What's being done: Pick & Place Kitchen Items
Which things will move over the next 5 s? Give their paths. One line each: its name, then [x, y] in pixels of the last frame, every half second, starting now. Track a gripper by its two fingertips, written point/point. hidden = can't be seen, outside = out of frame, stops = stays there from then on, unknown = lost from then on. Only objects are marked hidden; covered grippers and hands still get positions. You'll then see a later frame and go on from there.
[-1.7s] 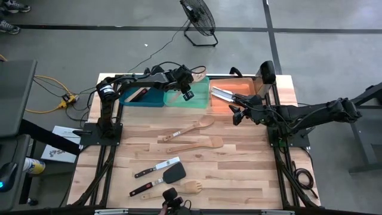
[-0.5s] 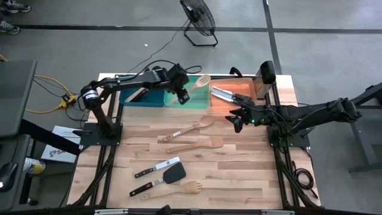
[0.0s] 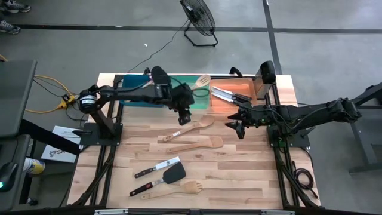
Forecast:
flat wooden spatula: [197, 145] [197, 145] [197, 145] [197, 145] [197, 145] [197, 145] [197, 145] [197, 145] [196, 144] [195, 143] [192, 133]
robot's left gripper: [189, 107]/[191, 113] [192, 119]/[193, 126] [195, 132]/[196, 139] [197, 136]/[198, 143] [197, 136]/[198, 143] [196, 140]/[197, 147] [196, 141]/[196, 148] [194, 142]/[195, 148] [193, 144]/[194, 147] [192, 143]/[192, 146] [193, 131]/[194, 134]

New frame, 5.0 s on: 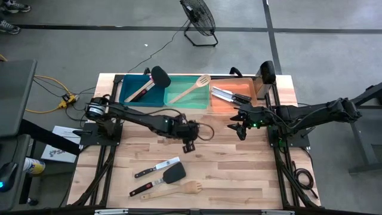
flat wooden spatula: [192, 133] [192, 116] [193, 99] [193, 82] [193, 84] [192, 85] [192, 85] [192, 86] stops
robot's left gripper: [193, 131]/[194, 134] [192, 108]/[194, 111] [194, 90]/[196, 93] [190, 81]/[192, 83] [188, 81]/[190, 83] [188, 83]/[190, 85] [189, 83]/[190, 86] [189, 85]/[190, 87] [187, 86]/[189, 89] [188, 90]/[189, 92] [186, 89]/[189, 94]
robot's right gripper: [227, 126]/[230, 120] [227, 126]/[230, 120] [227, 125]/[230, 119] [227, 120]/[231, 114] stops

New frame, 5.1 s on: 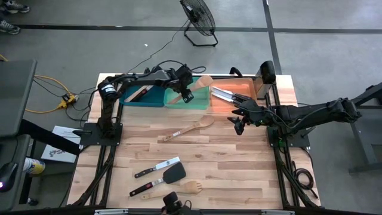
robot's left gripper: [186, 88]/[190, 93] [189, 85]/[191, 89] [189, 90]/[189, 90] [181, 101]/[181, 101] [181, 118]/[181, 118] [177, 134]/[177, 134] [160, 143]/[160, 143] [147, 168]/[147, 168] [146, 179]/[146, 179] [149, 184]/[149, 184] [149, 182]/[151, 191]
robot's right gripper: [227, 118]/[231, 112] [227, 119]/[231, 113] [227, 122]/[230, 116] [232, 129]/[235, 124] stops

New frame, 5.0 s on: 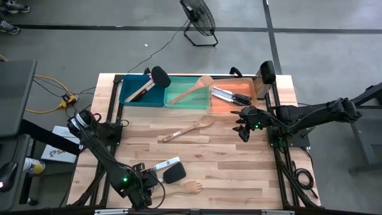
black spatula: [161, 180] [161, 180] [161, 180] [161, 180] [164, 174] [168, 163] [169, 132] [154, 103] [149, 86] [147, 79] [145, 81]
robot's left gripper: [149, 182]/[151, 191] [149, 182]/[151, 191] [149, 180]/[150, 189] [149, 182]/[149, 186] [151, 181]/[152, 185] [161, 167]/[163, 171] [166, 134]/[168, 137] [152, 106]/[155, 109] [143, 87]/[146, 91] [140, 81]/[142, 84] [141, 79]/[144, 82]

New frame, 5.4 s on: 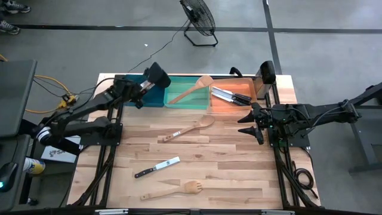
robot's left gripper: [137, 86]/[139, 89] [134, 89]/[136, 92] [135, 91]/[138, 94] [135, 89]/[139, 94] [135, 85]/[139, 91] [140, 85]/[145, 90] [149, 102]/[152, 107] [151, 127]/[154, 133] [146, 152]/[148, 159] [145, 166]/[146, 173] [146, 167]/[147, 174]

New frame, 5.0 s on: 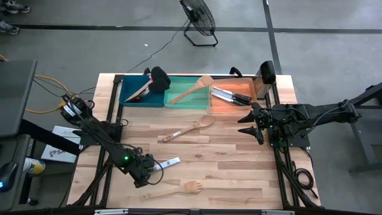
black-handled knife: [158, 167] [158, 167] [159, 167] [174, 156] [192, 142] [211, 128] [215, 110] [216, 92] [218, 89] [221, 90] [223, 91]
robot's left gripper: [146, 167]/[147, 174] [147, 166]/[148, 173] [148, 168]/[148, 172] [159, 168]/[160, 172] [185, 159]/[185, 162] [207, 136]/[207, 139] [211, 111]/[211, 114] [213, 94]/[213, 98] stops
robot's right gripper: [238, 130]/[237, 123] [238, 130]/[237, 123] [238, 130]/[237, 123] [238, 130]/[237, 123] [238, 130]/[237, 121] [238, 130]/[237, 121] [234, 122]/[234, 114] [219, 111]/[222, 103] [210, 103]/[212, 95] [206, 105]/[208, 98] [207, 104]/[208, 97]

